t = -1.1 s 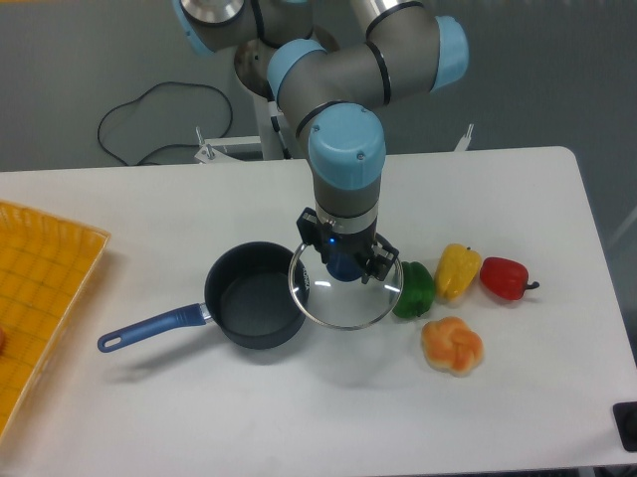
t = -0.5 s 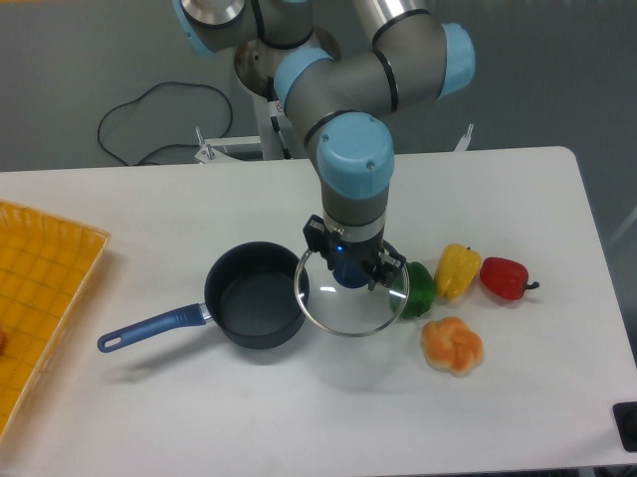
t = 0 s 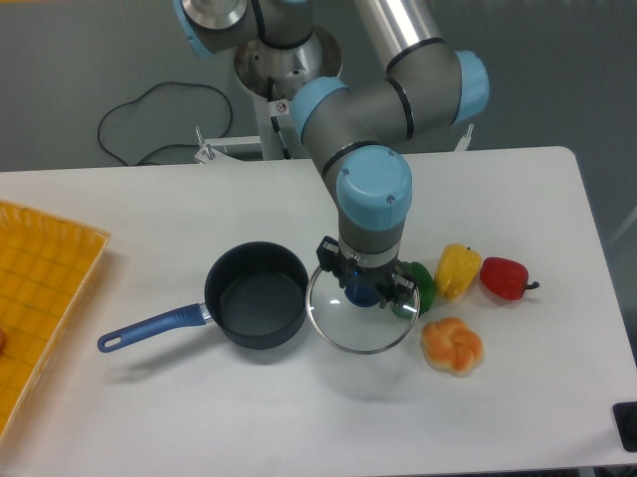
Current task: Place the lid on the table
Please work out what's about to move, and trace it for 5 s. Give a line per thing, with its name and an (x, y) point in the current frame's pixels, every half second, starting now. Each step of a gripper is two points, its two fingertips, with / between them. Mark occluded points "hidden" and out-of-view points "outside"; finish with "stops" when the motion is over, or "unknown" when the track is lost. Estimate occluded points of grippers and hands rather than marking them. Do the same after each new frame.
glass lid with blue knob: (362, 308) (370, 325) (367, 341) (360, 352) (353, 359) (348, 363) (344, 366) (345, 371) (346, 373) stops
gripper: (380, 302)/(348, 286) (389, 316)/(356, 300) (386, 335)/(354, 319) (377, 348)/(346, 332) (371, 357)/(340, 341) (364, 360)/(334, 344) (361, 362)/(331, 346) (363, 368)/(333, 352) (364, 369)/(334, 354) stops

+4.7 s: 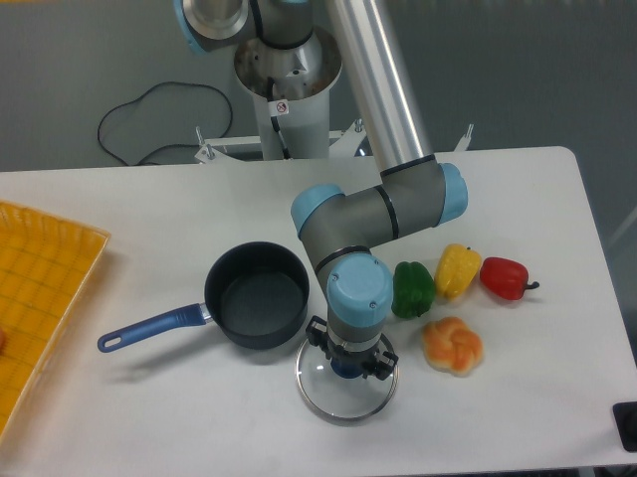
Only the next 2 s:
gripper: (364, 372)/(334, 356) (363, 376)/(333, 360) (367, 377)/(329, 357) (371, 375)/(323, 350) (351, 348)/(305, 323)

